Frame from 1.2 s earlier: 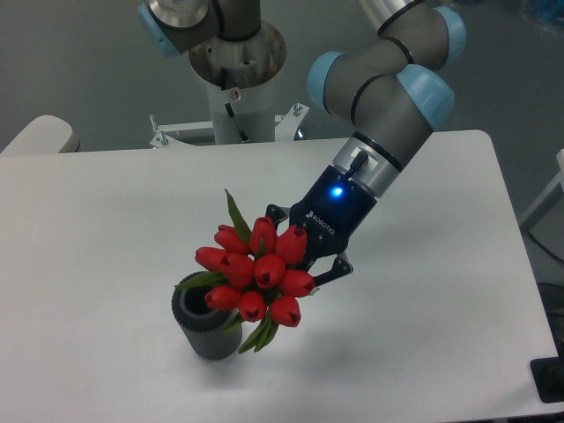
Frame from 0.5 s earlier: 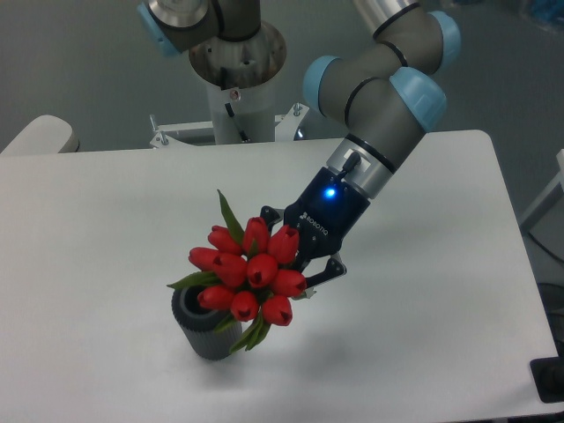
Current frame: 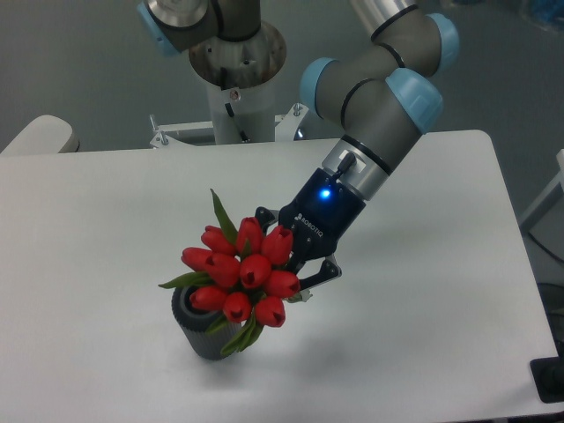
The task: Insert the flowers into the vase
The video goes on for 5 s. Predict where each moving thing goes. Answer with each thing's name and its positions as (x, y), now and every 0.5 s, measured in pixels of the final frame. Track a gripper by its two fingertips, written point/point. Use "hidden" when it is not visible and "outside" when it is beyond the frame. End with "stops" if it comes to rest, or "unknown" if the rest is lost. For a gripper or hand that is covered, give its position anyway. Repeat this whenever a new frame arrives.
red tulip bouquet: (241, 273) (236, 247) (232, 220) (204, 206) (174, 201) (166, 214) (174, 230) (185, 252) (195, 264) (195, 272) (194, 280)
gripper: (259, 303)/(248, 293) (250, 299)/(238, 288) (237, 267)/(226, 254) (199, 256)/(189, 242) (169, 250)/(160, 236) (165, 260)/(157, 247) (170, 270)/(162, 257) (184, 291)/(176, 279) (193, 299)/(185, 286) (204, 308)/(187, 280) (213, 313)/(187, 271)

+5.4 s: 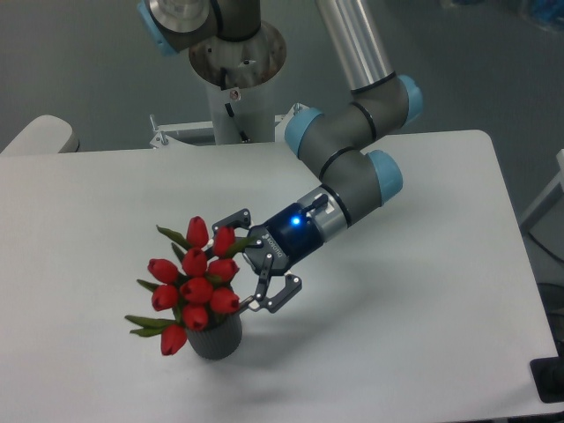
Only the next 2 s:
red tulip bouquet: (194, 286) (202, 285) (192, 298) stops
gripper: (226, 314)/(194, 265) (249, 305)/(215, 260) (272, 301)/(234, 259) (339, 296)/(295, 261) (435, 265)/(385, 238)

